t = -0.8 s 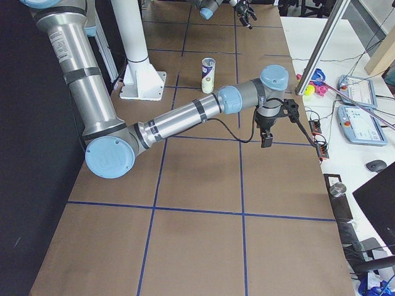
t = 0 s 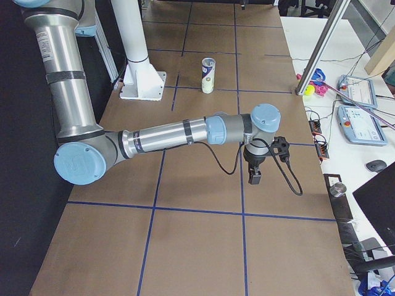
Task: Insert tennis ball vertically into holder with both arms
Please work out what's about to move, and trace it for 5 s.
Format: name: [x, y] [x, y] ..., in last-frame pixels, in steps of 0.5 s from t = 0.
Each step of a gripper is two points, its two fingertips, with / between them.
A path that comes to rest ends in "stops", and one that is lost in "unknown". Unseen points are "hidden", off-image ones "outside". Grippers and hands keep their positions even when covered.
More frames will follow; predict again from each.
robot's left gripper: [245, 5]/[243, 12] outside/[233, 1] outside outside outside/[219, 1] stops
robot's right gripper: [248, 161]/[251, 181] [245, 173]/[249, 194] [237, 183]/[242, 205] [221, 185]/[225, 207] [213, 183]/[216, 204] [211, 188]/[214, 210] stops

